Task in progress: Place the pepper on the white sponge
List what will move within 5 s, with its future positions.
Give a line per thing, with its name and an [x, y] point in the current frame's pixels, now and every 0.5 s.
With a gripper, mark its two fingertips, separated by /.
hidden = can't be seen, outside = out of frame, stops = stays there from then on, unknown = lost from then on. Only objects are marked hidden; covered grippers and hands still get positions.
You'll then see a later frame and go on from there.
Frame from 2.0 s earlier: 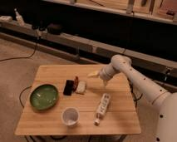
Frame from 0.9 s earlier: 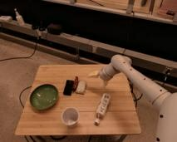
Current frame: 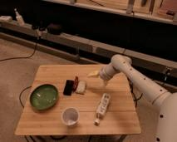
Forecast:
robot's right gripper: [103, 87]/[89, 79] [103, 84]/[88, 79] [90, 75]/[75, 75] [87, 73]/[72, 74] [87, 78]/[72, 77] [85, 81]/[74, 80] [82, 80]/[75, 80] [82, 79]/[74, 79] [82, 79]/[74, 78] [82, 79]/[74, 78] [83, 78]/[75, 77]

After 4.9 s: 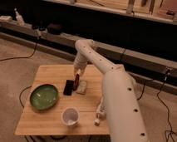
dark red pepper: [76, 82] [79, 82] [79, 81] [78, 78] [80, 78] [80, 78] [80, 78] [79, 78] [79, 75] [82, 84] [85, 85]
robot's right gripper: [82, 78]/[74, 77] [86, 79]/[78, 77] [90, 80]/[82, 79] [92, 83]/[84, 83] [91, 83]/[79, 81] [91, 78]/[76, 75] [86, 79]/[76, 77] [81, 80]/[78, 80] [81, 75]/[78, 75] [84, 85]/[80, 85] [89, 86]/[80, 85]

